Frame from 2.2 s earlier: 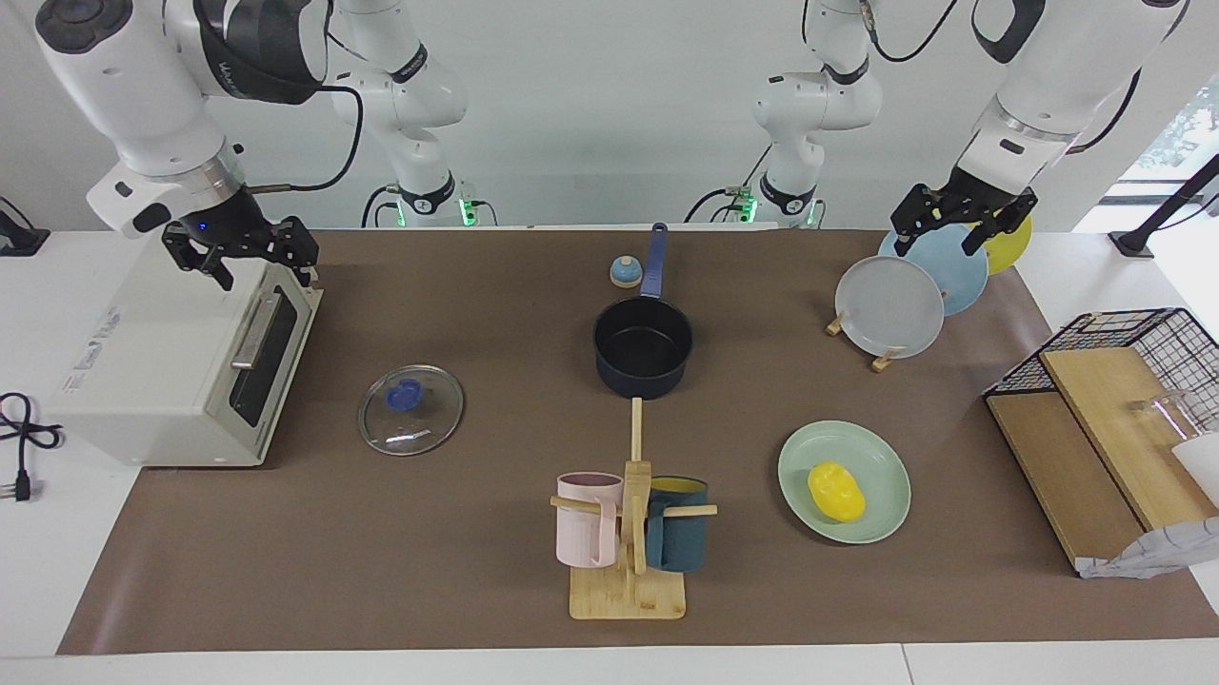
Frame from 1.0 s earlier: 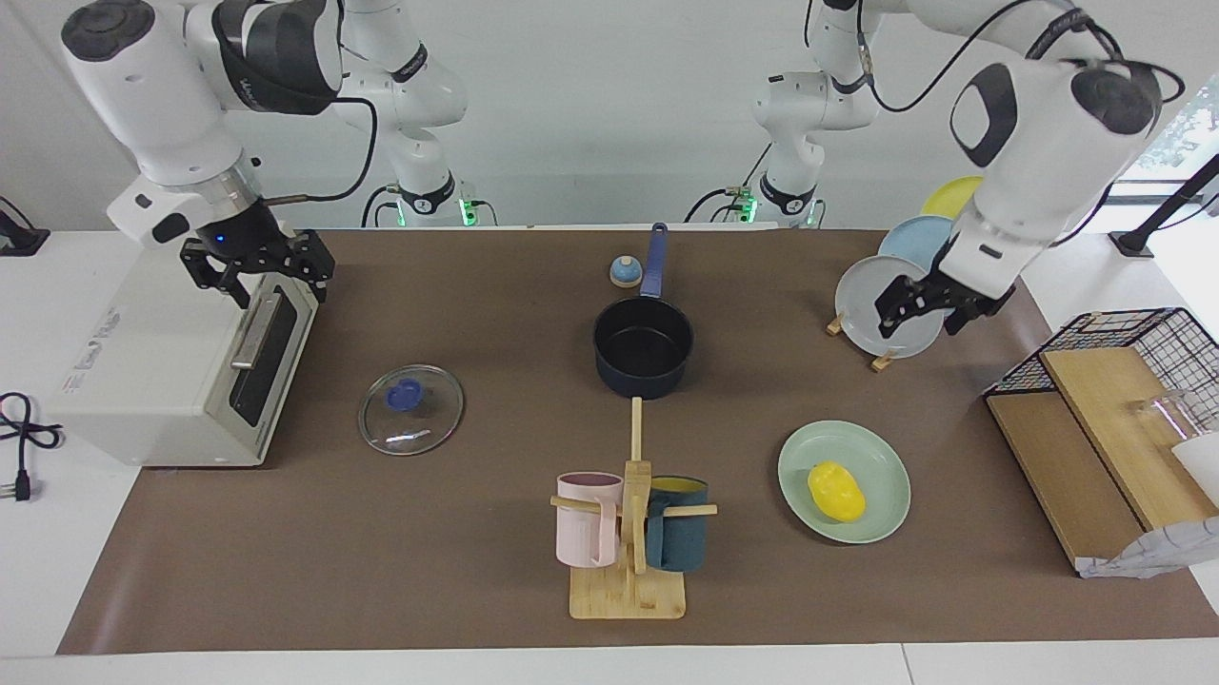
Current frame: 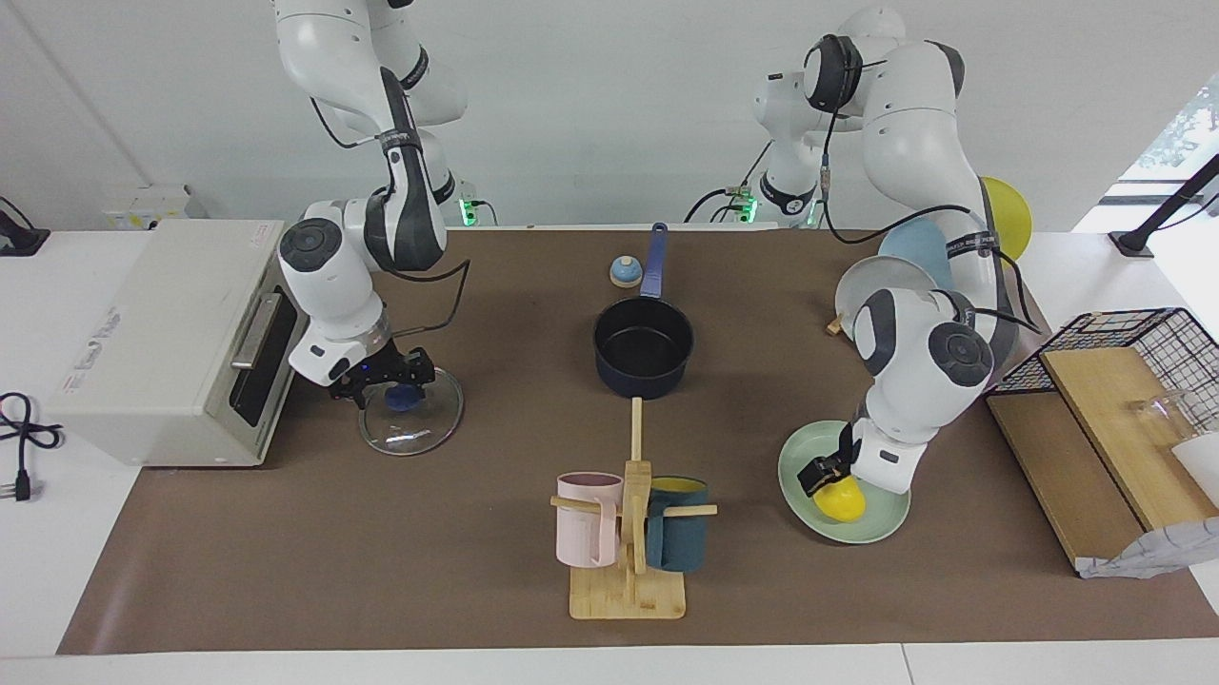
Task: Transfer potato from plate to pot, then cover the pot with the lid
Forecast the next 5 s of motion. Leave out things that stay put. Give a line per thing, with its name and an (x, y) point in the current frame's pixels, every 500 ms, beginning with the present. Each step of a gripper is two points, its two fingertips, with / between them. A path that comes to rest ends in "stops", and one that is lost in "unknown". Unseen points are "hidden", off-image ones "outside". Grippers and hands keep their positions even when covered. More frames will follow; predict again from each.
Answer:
yellow potato: (838, 495) (841, 494) (810, 413) (661, 337) (640, 333) (640, 339) (645, 341) stops
glass lid with blue knob: (411, 409) (411, 409) (411, 409) (413, 407) (419, 396) (418, 369) (430, 354) (483, 355) (566, 348) (622, 353) (645, 358)
robot's left gripper: (811, 493)/(857, 476) (818, 493)/(848, 482) (793, 417)/(829, 410) (637, 330)/(673, 328) (620, 330)/(652, 328) (619, 337)/(649, 335) (618, 343)/(656, 340) (665, 320)/(720, 315) (844, 285)/(907, 280) (906, 277)/(969, 274) (903, 264)/(966, 260)
robot's right gripper: (365, 405)/(420, 396) (373, 408)/(427, 399) (382, 408)/(435, 397) (390, 407)/(427, 400) (397, 393)/(436, 384) (385, 352)/(428, 341) (408, 351)/(451, 339) (454, 353)/(496, 344) (542, 339)/(583, 330) (629, 354)/(665, 348) (627, 358)/(664, 352)

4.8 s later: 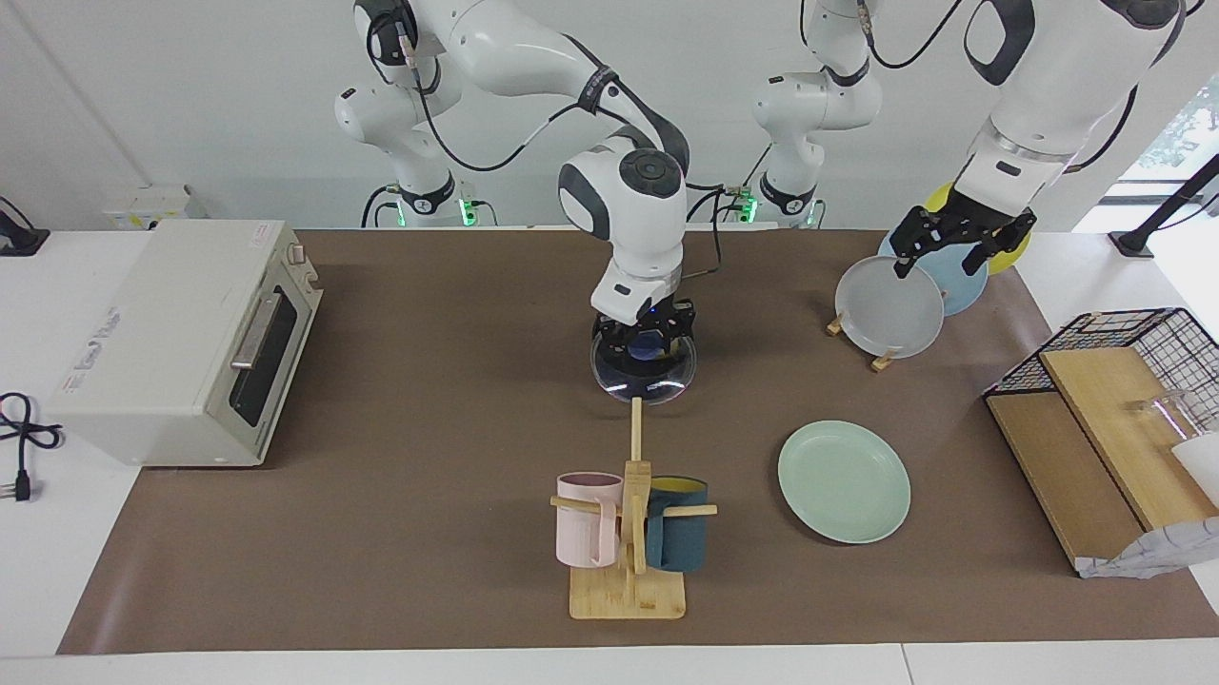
glass lid with blue knob: (644, 360) (645, 350) (643, 333) stops
robot's left gripper: (904, 274)/(967, 270) (897, 253)/(960, 249) stops
robot's right gripper: (627, 358)/(664, 352) (636, 347)/(672, 342) (627, 326)/(663, 322) (624, 334)/(660, 329) (624, 335)/(659, 329) (620, 331)/(655, 326) (620, 329)/(656, 326) (622, 330)/(658, 326) (627, 332)/(662, 327) (626, 332)/(662, 327) (611, 333)/(663, 327)

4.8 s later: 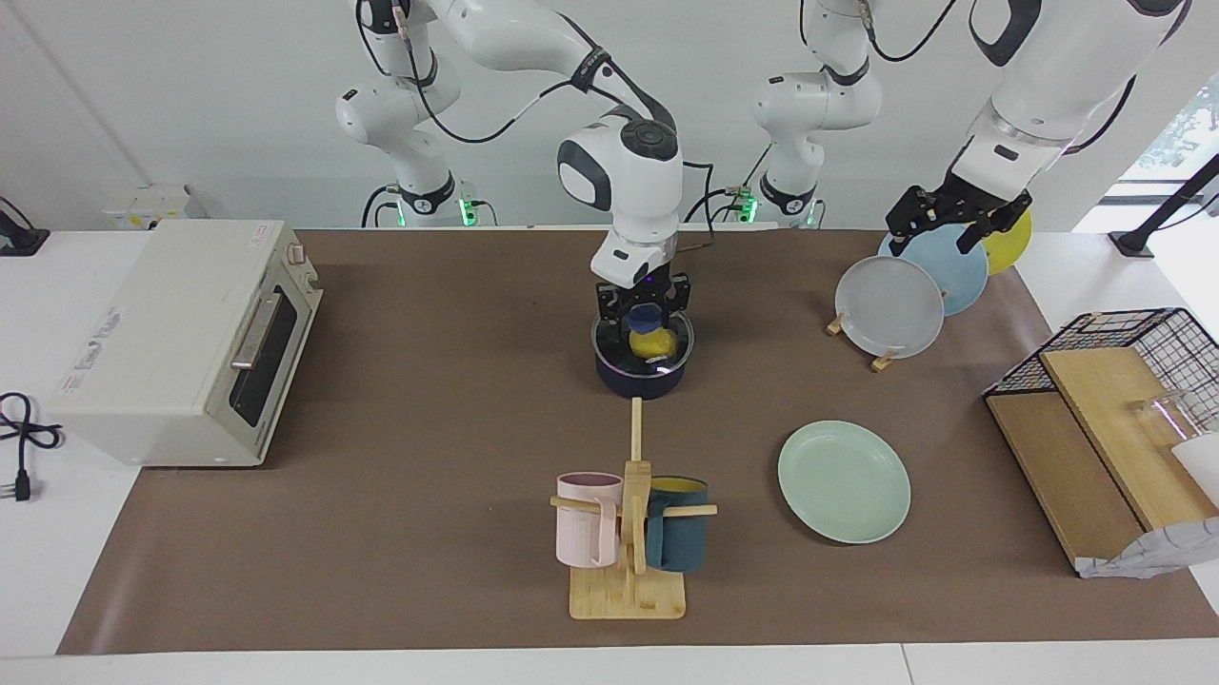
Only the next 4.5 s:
robot's right gripper: (621, 333)/(662, 327) (587, 322)/(647, 320) (534, 320)/(598, 318) (329, 290)/(400, 291) (274, 279)/(345, 281) (259, 283)/(330, 286) stops

